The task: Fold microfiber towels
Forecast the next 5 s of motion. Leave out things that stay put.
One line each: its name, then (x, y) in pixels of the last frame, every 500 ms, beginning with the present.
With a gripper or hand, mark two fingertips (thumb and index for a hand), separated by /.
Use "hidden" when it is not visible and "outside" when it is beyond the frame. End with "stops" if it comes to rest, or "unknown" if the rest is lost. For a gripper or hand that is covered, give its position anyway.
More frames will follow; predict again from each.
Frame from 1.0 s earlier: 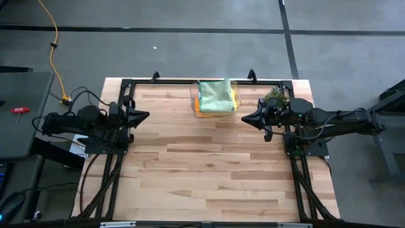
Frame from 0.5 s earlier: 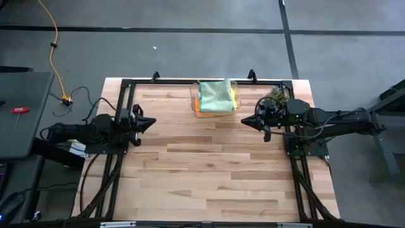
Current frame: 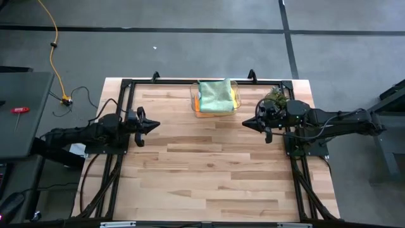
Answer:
human hand: outside outside outside outside outside outside (14, 224)/(26, 201) (19, 223)/(28, 204) (24, 222)/(30, 207) stops
robot's right gripper: (242, 123)/(242, 123) (255, 128)/(255, 128) (257, 132)/(257, 132) (253, 131)/(253, 131) stops

